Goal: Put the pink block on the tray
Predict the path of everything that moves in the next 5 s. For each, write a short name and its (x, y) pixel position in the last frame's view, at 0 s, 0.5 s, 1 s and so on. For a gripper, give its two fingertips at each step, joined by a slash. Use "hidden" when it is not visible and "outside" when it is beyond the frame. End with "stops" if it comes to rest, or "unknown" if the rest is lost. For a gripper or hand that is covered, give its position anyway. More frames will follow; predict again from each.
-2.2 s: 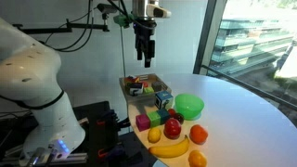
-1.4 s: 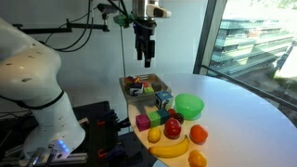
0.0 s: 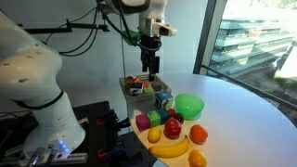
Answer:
gripper: (150, 81)/(144, 73) (150, 94)/(144, 84) (148, 104)/(144, 94) (143, 114)/(141, 103) (142, 121)/(140, 109) (146, 125)/(142, 113) (146, 126)/(142, 113) (146, 124)/(142, 112) (148, 124)/(143, 112) (146, 127)/(142, 117) (145, 123)/(143, 116)

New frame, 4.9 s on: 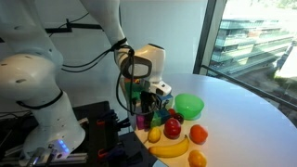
pink block: (143, 122) (144, 110) (145, 99) (146, 89) (151, 89) (155, 88) (158, 88) stops
gripper: (145, 125)/(143, 118) (143, 116)/(141, 109) (147, 103)/(144, 97) (149, 91)/(146, 86) (155, 83)/(153, 78) (159, 83)/(157, 79) (160, 85)/(157, 79) (158, 87)/(156, 81) (158, 90)/(156, 84) (158, 94)/(156, 90) (154, 95)/(151, 90)

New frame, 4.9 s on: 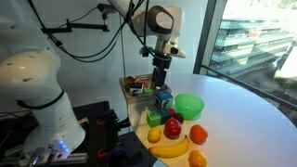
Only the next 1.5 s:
gripper: (155, 95)/(152, 90) (154, 92)/(150, 85) (152, 82)/(146, 75) (150, 78)/(144, 69)

